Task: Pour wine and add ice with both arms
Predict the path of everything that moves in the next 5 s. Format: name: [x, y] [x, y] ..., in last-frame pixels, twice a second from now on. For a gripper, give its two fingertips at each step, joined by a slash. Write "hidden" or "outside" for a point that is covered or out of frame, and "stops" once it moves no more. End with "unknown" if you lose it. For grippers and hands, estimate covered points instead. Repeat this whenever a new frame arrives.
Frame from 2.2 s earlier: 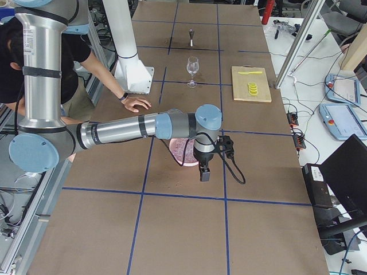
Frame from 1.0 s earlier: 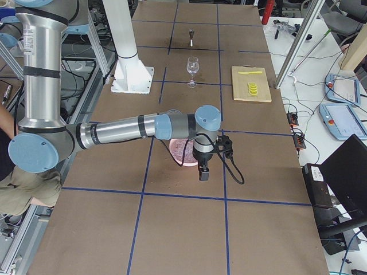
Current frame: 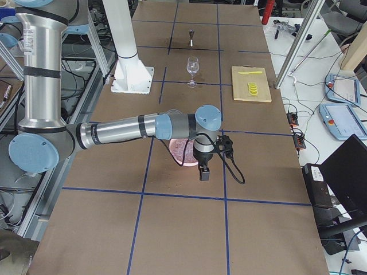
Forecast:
robot's left gripper: outside outside/[202, 1] [206, 3]/[201, 7] [205, 8]/[200, 13] [201, 11]/[195, 17] [196, 15]/[191, 21] [189, 20]/[185, 25] [184, 26]/[181, 31] [181, 31]/[178, 36] [183, 31]/[181, 37] [184, 33]/[182, 39]
robot's right gripper: [199, 161]/[202, 179] [199, 160]/[203, 178] [199, 157]/[204, 175] [199, 155]/[205, 173] [199, 153]/[205, 170] [199, 152]/[205, 169] [199, 151]/[205, 168] [200, 150]/[205, 167] stops

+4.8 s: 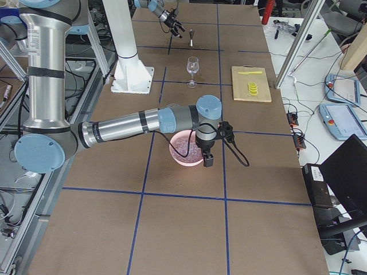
robot's left gripper: [184, 32]/[181, 39] [185, 34]/[183, 39] [187, 32]/[185, 38] [187, 34]/[186, 41] [187, 36]/[186, 42] [189, 36]/[187, 42] [190, 37]/[189, 43] [192, 38]/[192, 42] [193, 38]/[193, 42] [194, 39]/[194, 41] [197, 35]/[196, 37]

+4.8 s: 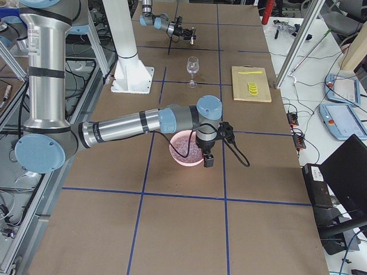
steel jigger: [193, 36] [194, 37] [195, 38] [196, 40] [196, 43] [195, 46] [195, 48] stops
robot's left gripper: [195, 38]/[195, 39] [199, 35]/[198, 36] [200, 37]/[199, 39] [200, 44]/[199, 46] [199, 51]/[198, 53] [198, 55]/[196, 58] [200, 54]/[198, 56] stops

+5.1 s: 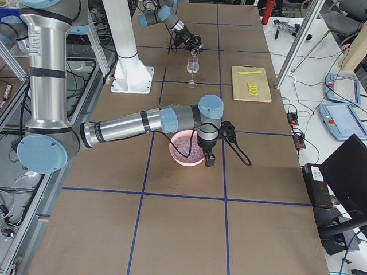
steel jigger: [197, 50] [198, 49] [199, 47] [201, 44] [200, 41] [199, 37] [197, 33] [194, 32] [192, 32] stops
robot's left gripper: [202, 52]/[199, 54] [202, 51]/[200, 52] [203, 49]/[201, 50] [205, 48]/[203, 49] [204, 46]/[203, 49] [202, 42]/[201, 44] [199, 37]/[198, 38] [196, 33]/[195, 35] [194, 34]/[194, 35] stops

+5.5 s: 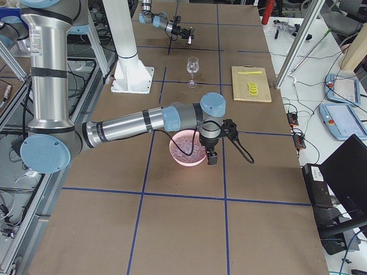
robot's left gripper: [193, 38]/[193, 39] [192, 38]/[192, 39] [192, 38]/[192, 40] [190, 36]/[189, 42] [188, 36]/[186, 42] [185, 33]/[181, 40] [185, 30]/[179, 36] [187, 23]/[180, 28] [193, 14]/[186, 19] [198, 6]/[193, 10] [198, 4]/[194, 7]
robot's right gripper: [204, 146]/[210, 163] [204, 146]/[210, 163] [204, 146]/[210, 163] [203, 146]/[210, 163] [203, 147]/[209, 164] [203, 146]/[209, 163] [202, 143]/[208, 160] [201, 135]/[206, 152] [198, 125]/[201, 141] [193, 128]/[195, 143] [189, 138]/[191, 152]

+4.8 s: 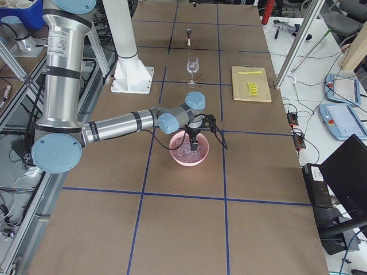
clear ice cube: [188, 149] [188, 149] [188, 148] [192, 135] [198, 110] [198, 86] [195, 71] [194, 66] [192, 61] hidden hidden
robot's left gripper: [198, 5]/[194, 8] [199, 3]/[195, 6] [199, 3]/[195, 6] [199, 2]/[195, 5] [202, 1]/[198, 5] [205, 0]/[201, 5] outside stops
robot's right gripper: [190, 135]/[192, 150] [188, 141]/[189, 153] [185, 147]/[186, 152] [191, 135]/[191, 139] [201, 106]/[201, 111] [202, 82]/[201, 86] [196, 61]/[195, 65] [197, 54]/[195, 58] [197, 53]/[194, 60] [198, 52]/[194, 64] [205, 72]/[202, 85]

